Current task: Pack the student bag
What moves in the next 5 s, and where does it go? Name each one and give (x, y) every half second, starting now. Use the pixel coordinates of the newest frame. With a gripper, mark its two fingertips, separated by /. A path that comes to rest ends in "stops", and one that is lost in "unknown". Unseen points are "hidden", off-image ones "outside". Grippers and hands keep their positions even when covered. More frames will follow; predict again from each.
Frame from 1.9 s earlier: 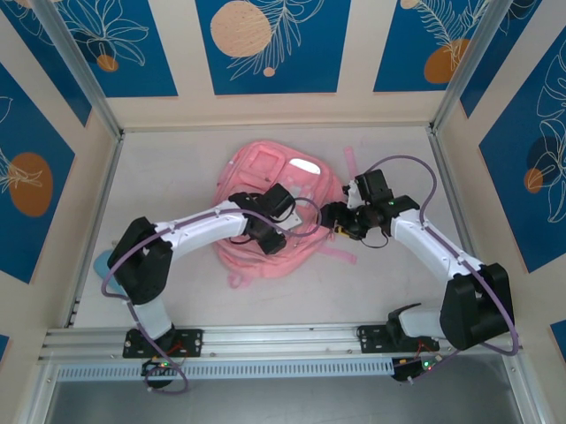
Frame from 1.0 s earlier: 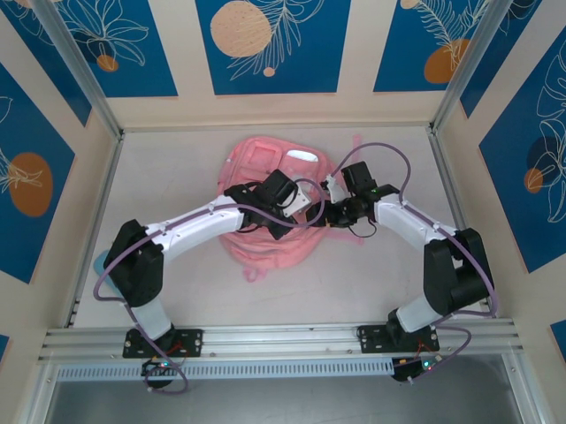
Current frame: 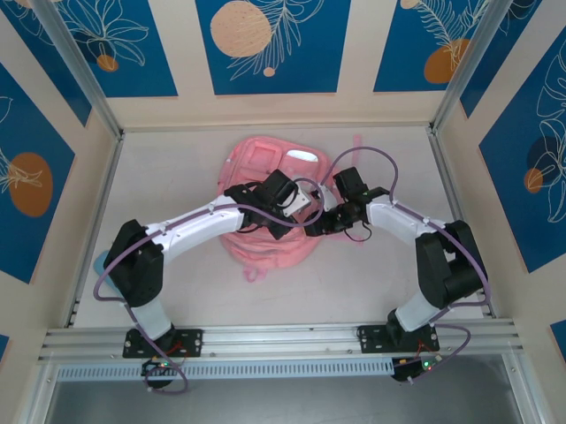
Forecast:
pink backpack: (276, 202) (276, 202) (277, 202) (279, 201) (278, 200) (277, 200) (276, 200) (271, 199) (265, 198) stops
robot's left gripper: (286, 221)/(286, 221) (285, 220)/(285, 220) (287, 216)/(287, 216) (277, 204)/(289, 210) (253, 207)/(274, 211) (244, 214)/(267, 215) (246, 220)/(268, 219) (251, 234)/(272, 231) (263, 237)/(279, 234) (267, 232)/(281, 229) (271, 232)/(274, 231)
robot's right gripper: (304, 231)/(314, 229) (310, 231)/(311, 231) (297, 240)/(297, 240) (305, 222)/(315, 228) (303, 211)/(313, 222) (296, 213)/(304, 221) (292, 213)/(296, 217) (278, 205)/(280, 207) (272, 200)/(274, 202) stops

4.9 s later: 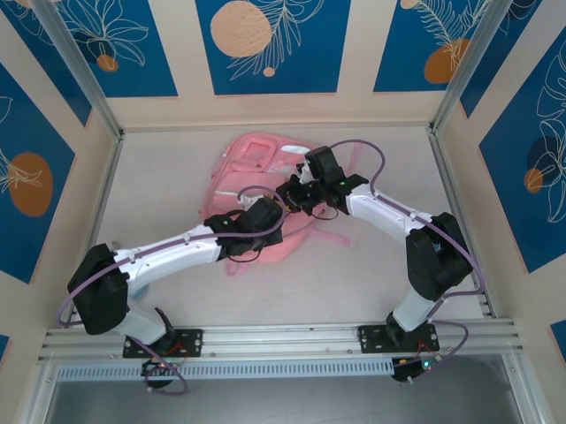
pink backpack: (265, 198) (266, 199) (269, 201) (272, 202) (274, 202) (276, 203) (283, 204) (292, 205) (298, 210) stops
robot's left gripper: (270, 232)/(275, 231) (272, 231)/(272, 231) (264, 233)/(264, 233) (246, 232)/(246, 232) (248, 234)/(254, 234) (257, 243)/(264, 245) (258, 241)/(258, 241) (259, 239)/(259, 239) (290, 247)/(290, 247) (300, 250)/(300, 250) (297, 249)/(297, 249)
robot's right gripper: (272, 200)/(275, 202) (276, 200)/(279, 202) (282, 202)/(285, 204) (289, 204)/(291, 206) (297, 206)/(299, 208) (297, 205)/(300, 207) (305, 205)/(307, 207) (316, 200)/(327, 210) (329, 214)/(341, 228) (323, 223)/(331, 235) (323, 223)/(324, 227)

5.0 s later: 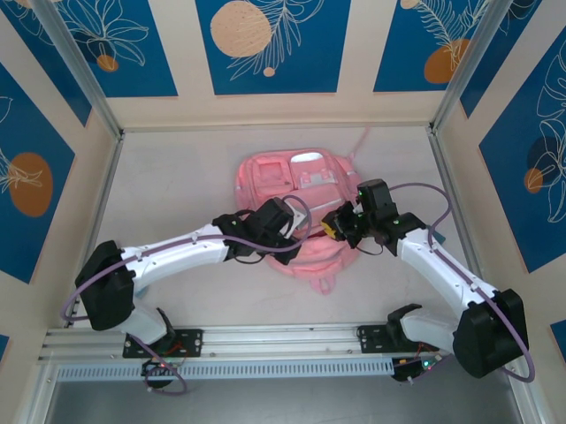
pink backpack: (301, 212) (300, 212) (302, 211) (302, 211) (302, 211) (302, 211) (301, 211) (299, 210) (289, 206) stops
robot's left gripper: (297, 249)/(297, 249) (269, 244)/(269, 244) (251, 235)/(252, 235) (273, 244)/(282, 249) (283, 249)/(287, 251) (273, 248)/(273, 248) (255, 234)/(255, 234) (243, 211)/(243, 211) (186, 210)/(213, 208) (124, 258)/(151, 237) (114, 283)/(133, 255)
robot's right gripper: (323, 223)/(324, 227) (327, 223)/(328, 225) (330, 222)/(331, 224) (325, 210)/(326, 212) (324, 209)/(325, 211) (329, 211)/(330, 212) (330, 213)/(331, 215) (326, 210)/(327, 211) (309, 213)/(310, 214) (307, 210)/(308, 211) (306, 209)/(307, 211)

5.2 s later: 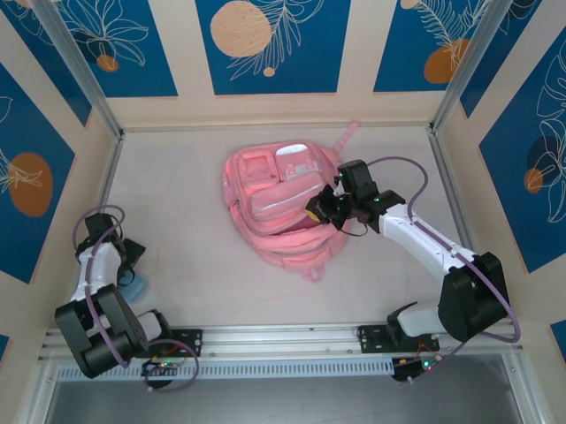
light blue pencil case: (120, 275) (128, 266) (155, 243) (156, 244) (158, 244) (172, 232) (213, 209) (253, 195) (270, 194) (296, 192) (321, 190)
robot's left gripper: (115, 286)/(134, 258) (128, 272)/(144, 250) (155, 256)/(176, 236) (144, 259)/(164, 233) (153, 261)/(169, 235) (165, 250)/(178, 235) (213, 221)/(225, 207) (260, 208)/(272, 193) (266, 208)/(277, 191) (268, 209)/(279, 192) (257, 203)/(277, 185)
robot's right gripper: (306, 210)/(307, 211) (306, 210)/(307, 212) (306, 211)/(307, 212) (306, 211)/(307, 212) (305, 211)/(307, 212) (305, 211)/(307, 212) (299, 216)/(317, 228) (270, 216)/(289, 221) (270, 209)/(287, 215) (271, 203)/(286, 209) (294, 202)/(301, 206)

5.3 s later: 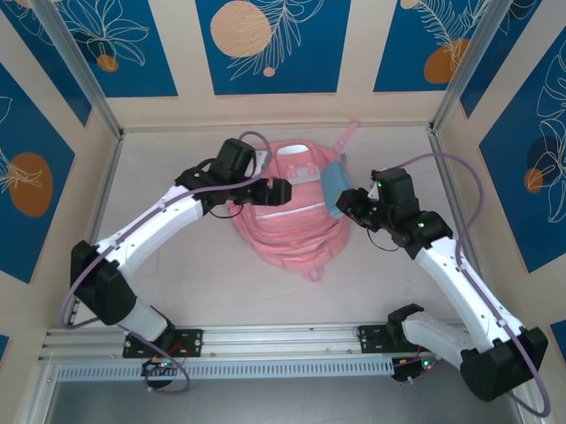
light blue pencil case: (336, 189) (353, 198) (352, 202) (352, 205) (351, 209) (351, 214) (329, 205) (306, 196) (299, 196) hidden hidden
robot's left gripper: (264, 194)/(289, 195) (275, 218)/(290, 233) (276, 216)/(289, 234) (278, 217)/(286, 230) (284, 204)/(285, 205) (291, 180)/(291, 181) (295, 183)/(295, 183) (299, 179)/(299, 179) (298, 178)/(298, 178) (294, 180)/(302, 183) (243, 190)/(265, 192)
robot's right gripper: (338, 201)/(345, 205) (356, 209)/(362, 215) (355, 211)/(360, 217) (355, 211)/(360, 217) (360, 212)/(366, 218) (352, 223)/(356, 228) (324, 210)/(326, 215) (308, 196)/(310, 201) (295, 189)/(301, 204) (333, 218)/(340, 231) (332, 207)/(349, 220)

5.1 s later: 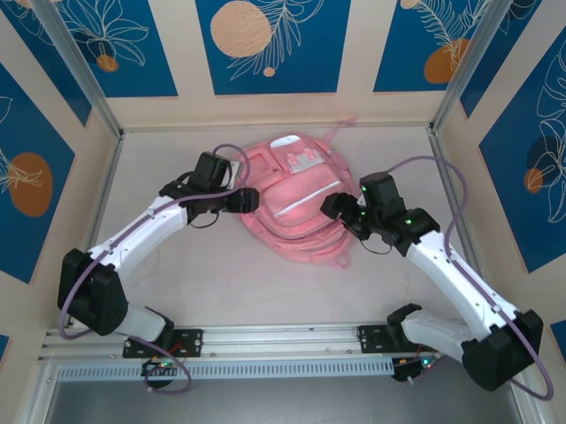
robot's left gripper: (234, 199)/(255, 200) (238, 204)/(251, 210) (239, 208)/(247, 214) (243, 209)/(243, 209) (239, 208)/(244, 212) (241, 212)/(247, 218) (245, 209)/(245, 210) (244, 211)/(244, 211) (243, 222)/(243, 222) (243, 222)/(243, 222) (259, 227)/(259, 227)
robot's right gripper: (325, 208)/(344, 221) (307, 212)/(328, 222) (307, 213)/(327, 223) (307, 213)/(328, 224) (312, 215)/(332, 225) (313, 215)/(334, 226) (313, 216)/(334, 227) (309, 223)/(329, 234) (306, 222)/(323, 233) (307, 224)/(320, 233) (308, 228)/(320, 236)

